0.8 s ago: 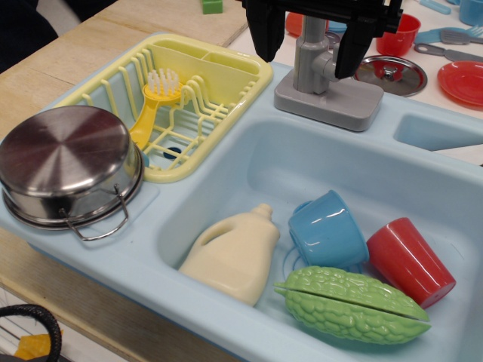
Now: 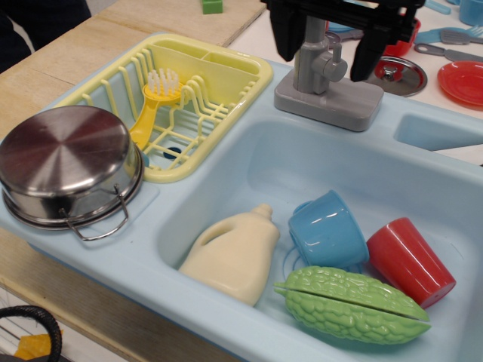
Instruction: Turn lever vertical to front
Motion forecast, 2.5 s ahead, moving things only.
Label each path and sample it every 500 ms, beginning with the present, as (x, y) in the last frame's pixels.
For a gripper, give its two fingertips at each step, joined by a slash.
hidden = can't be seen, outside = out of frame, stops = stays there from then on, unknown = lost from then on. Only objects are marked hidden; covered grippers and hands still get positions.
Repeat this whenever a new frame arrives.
black robot gripper: (288, 60)/(357, 80) (301, 62)/(352, 76) (313, 64)/(346, 73) (326, 65)/(341, 69) (306, 100)/(317, 103) (284, 134)/(295, 137)

